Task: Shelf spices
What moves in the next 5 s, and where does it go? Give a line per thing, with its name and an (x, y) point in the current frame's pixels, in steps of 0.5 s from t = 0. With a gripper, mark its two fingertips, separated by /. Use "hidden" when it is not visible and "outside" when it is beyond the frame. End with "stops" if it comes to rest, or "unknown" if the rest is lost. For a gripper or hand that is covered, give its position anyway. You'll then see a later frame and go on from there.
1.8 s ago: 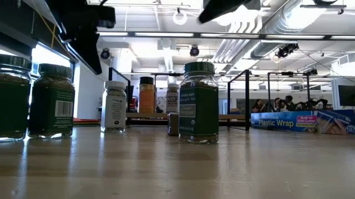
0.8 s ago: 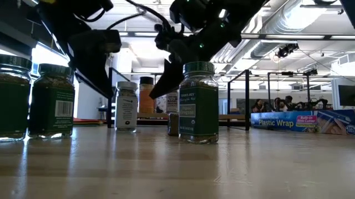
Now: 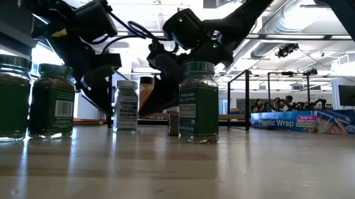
white-capped bagel seasoning jar: (126, 106) (126, 106) (128, 107) (129, 107) (138, 99) (160, 92) (177, 91) (176, 93) (175, 95) stops
robot's left gripper: (111, 114)/(112, 114) (113, 94)/(113, 93) (113, 99)/(114, 96) (131, 86)/(139, 82) (135, 89)/(141, 88) (174, 49)/(178, 44) (183, 78)/(186, 78) (178, 82)/(181, 83) (176, 80)/(178, 83) (175, 79)/(178, 82) (173, 62)/(176, 67)
robot's right gripper: (141, 113)/(142, 113) (170, 93)/(171, 93) (189, 81)/(189, 81) (190, 82)/(190, 82) (193, 83)/(193, 82) (228, 65)/(228, 65) (240, 48)/(240, 48) (239, 47)/(240, 46) (239, 47)/(240, 46) (239, 46)/(239, 46) (219, 43)/(219, 43)

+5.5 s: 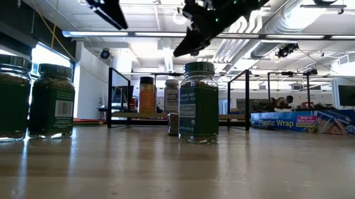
robot's left gripper: (123, 29)/(128, 29) (104, 42)/(112, 45) stops
robot's right gripper: (173, 54)/(173, 55) (169, 71)/(174, 71) (165, 84)/(169, 85) (165, 85)/(170, 85) (167, 84)/(174, 85) (166, 83)/(174, 84) (167, 68)/(175, 70) (183, 87)/(186, 87) (175, 99)/(178, 99) (170, 97)/(173, 98) (163, 91)/(166, 91)

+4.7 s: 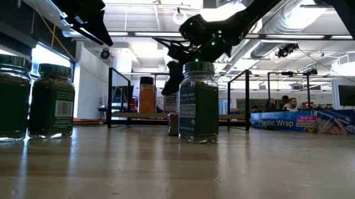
robot's left gripper: (105, 43)/(113, 45) (105, 43)/(113, 45) (105, 43)/(113, 45) (104, 42)/(112, 43) (14, 61)/outside outside outside (4, 79)/outside (19, 81)/(2, 80) (98, 77)/(84, 79) (146, 86)/(136, 90)
robot's right gripper: (162, 93)/(165, 93) (162, 89)/(166, 89) (162, 85)/(166, 86) (163, 68)/(166, 69) (179, 43)/(180, 43) (181, 51)/(182, 51) (183, 53)/(184, 53) (182, 51)/(183, 51) (191, 56)/(191, 56) (194, 56)/(194, 56) (212, 67)/(211, 67)

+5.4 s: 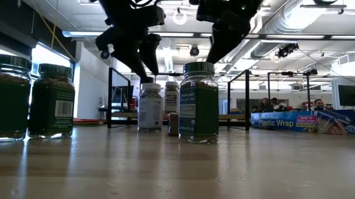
white-capped bagel seasoning jar: (150, 107) (152, 107) (153, 107) (153, 107) (154, 107) (154, 107) (157, 95) (161, 84) (165, 76) (170, 88) (172, 95)
robot's left gripper: (158, 74)/(146, 78) (131, 93)/(128, 98) (139, 90)/(142, 97) (124, 73)/(128, 77) (122, 78)/(128, 80) (130, 84)/(136, 85) (135, 83)/(141, 84) (138, 83)/(145, 84) (131, 65)/(139, 66) stops
robot's right gripper: (206, 68)/(205, 69) (172, 100)/(172, 99) (168, 105)/(166, 106) (177, 95)/(173, 96) (168, 78)/(167, 80) (156, 65)/(155, 70) (152, 84)/(152, 88) (151, 85)/(152, 88) (165, 56)/(168, 58) (166, 78)/(169, 79) (168, 79)/(172, 80)

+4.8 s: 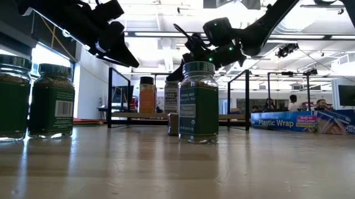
green oregano jar: (199, 103) (199, 103) (199, 103) (199, 103) (199, 103) (199, 103) (199, 103) (199, 103) (197, 103) (220, 105) (289, 129)
robot's left gripper: (131, 65)/(139, 66) (132, 66)/(139, 66) (132, 66)/(139, 66) (132, 66)/(139, 66) (132, 66)/(139, 66) (132, 67)/(139, 66) (132, 67)/(139, 67) (142, 67)/(143, 63) (181, 81)/(174, 69) (182, 92)/(176, 79) (182, 88)/(177, 76)
robot's right gripper: (167, 79)/(171, 80) (167, 76)/(172, 77) (180, 71)/(182, 71) (178, 98)/(179, 98) (179, 98)/(180, 98) (179, 94)/(180, 94) (199, 57)/(200, 57) (220, 38)/(217, 42) (212, 66)/(202, 72) (204, 74)/(201, 71) (245, 59)/(229, 68)

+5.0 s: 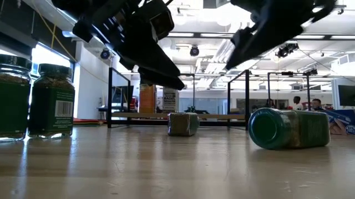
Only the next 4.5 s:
green oregano jar: (289, 129) (278, 128) (267, 127) (225, 69) (215, 55) (212, 52) (209, 49) (209, 65) (232, 93) (239, 106)
clear round jar of red spice: hidden hidden hidden (292, 129) (278, 128) (261, 127) (244, 126) (241, 126) (248, 127) (271, 128)
robot's left gripper: (182, 88)/(177, 76) (182, 89)/(177, 78) (183, 81)/(181, 74) (183, 49)/(192, 42) (191, 39)/(203, 27) (195, 37)/(206, 26) (200, 36)/(208, 27) (210, 46)/(216, 39) (242, 82)/(248, 80) (241, 84)/(247, 82)
robot's right gripper: (245, 59)/(229, 68) (310, 109)/(268, 113) (283, 143)/(265, 137) (212, 73)/(218, 71) (204, 59)/(212, 58) (192, 61)/(201, 58) (196, 58)/(206, 53) (248, 57)/(244, 60) (263, 34)/(261, 43) (271, 69)/(268, 72)

